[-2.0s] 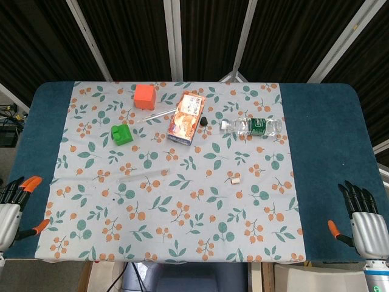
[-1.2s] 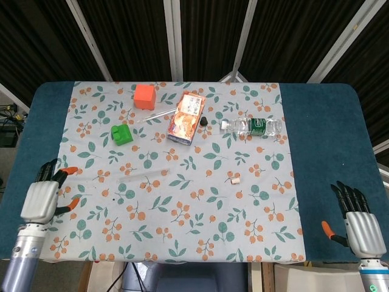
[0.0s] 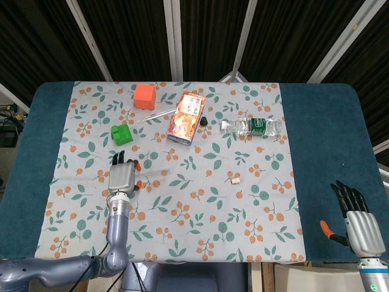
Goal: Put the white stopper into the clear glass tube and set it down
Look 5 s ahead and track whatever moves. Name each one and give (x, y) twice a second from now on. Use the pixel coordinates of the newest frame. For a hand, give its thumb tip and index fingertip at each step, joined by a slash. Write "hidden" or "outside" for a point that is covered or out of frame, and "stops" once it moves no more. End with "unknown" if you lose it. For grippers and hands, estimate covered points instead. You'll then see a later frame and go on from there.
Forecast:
clear glass tube: (143, 176) (143, 176) (143, 176) (149, 173) (157, 167) (155, 163) (146, 157) (137, 149) (135, 146) stops
left robot hand: (140, 182)/(139, 169) (143, 181)/(142, 170) (143, 179)/(143, 172) (147, 177)/(147, 170) (153, 171)/(153, 163) (151, 168)/(153, 160) (146, 161)/(147, 152) (137, 153)/(139, 145) (135, 150)/(136, 142) stops
right robot hand: (322, 221)/(331, 184) (322, 222)/(331, 185) (322, 221)/(332, 184) (323, 222)/(333, 184) (321, 221)/(331, 184) (309, 214)/(316, 179) (277, 198)/(275, 175) (251, 189)/(246, 173) (243, 186)/(238, 173) (240, 187)/(235, 174) (239, 185)/(235, 176)

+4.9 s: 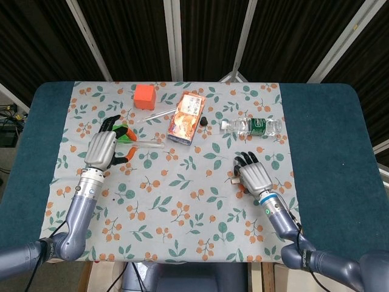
clear glass tube: (134, 144) (132, 144) (133, 145) (145, 152) (163, 157) (171, 158) (171, 158) (175, 156) (181, 157) stops
white stopper: (235, 181) (235, 181) (237, 178) (246, 156) (242, 146) hidden hidden hidden hidden hidden hidden
left robot hand: (134, 148)/(135, 141) (133, 148)/(133, 141) (133, 149)/(134, 141) (146, 155)/(147, 148) (165, 160)/(165, 153) (172, 161)/(171, 155) (172, 161)/(171, 154) (176, 160)/(174, 153) (181, 161)/(180, 155) stops
right robot hand: (239, 186)/(235, 175) (238, 185)/(235, 177) (239, 181)/(236, 174) (247, 160)/(245, 152) (244, 150)/(241, 141) (227, 150)/(222, 141) (222, 146)/(217, 136) (216, 143)/(211, 133) (215, 146)/(210, 136) stops

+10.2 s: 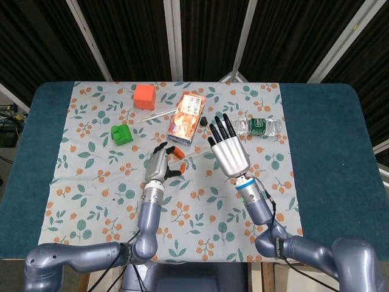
clear glass tube: (185, 159) (186, 159) (187, 159) (188, 159) (188, 159) (187, 157) (184, 156) (181, 158) (177, 165) (171, 174) (171, 178)
white stopper: hidden hidden hidden hidden hidden (215, 150) (213, 151) (210, 155) (205, 163) (199, 173) (198, 178)
left robot hand: (185, 163)/(184, 157) (186, 163)/(185, 157) (187, 163)/(186, 157) (188, 163)/(187, 158) (188, 162)/(187, 157) (188, 161)/(187, 155) (184, 161)/(184, 155) (181, 164)/(180, 157) (176, 170)/(175, 164) (170, 178)/(170, 172) (169, 182)/(169, 175)
right robot hand: (215, 150)/(210, 139) (215, 150)/(210, 140) (214, 151)/(209, 141) (213, 153)/(208, 142) (213, 153)/(208, 142) (217, 153)/(207, 135) (225, 155)/(213, 131) (234, 155)/(224, 131) (242, 152)/(234, 126) (248, 148)/(242, 121) (251, 147)/(246, 120)

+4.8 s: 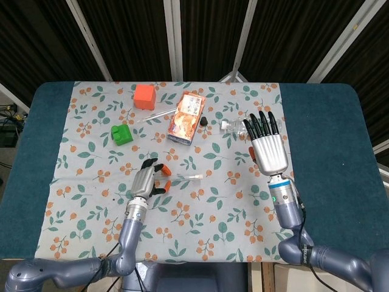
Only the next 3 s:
left robot hand: (170, 181)/(170, 175) (169, 183)/(169, 177) (168, 185)/(168, 179) (165, 182)/(165, 175) (160, 178)/(161, 167) (138, 169)/(133, 141) (90, 190)/(81, 151)
right robot hand: (250, 147)/(244, 120) (252, 147)/(247, 119) (255, 147)/(251, 119) (255, 148)/(252, 119) (257, 149)/(255, 120) (283, 163)/(289, 128) (314, 197)/(324, 160)

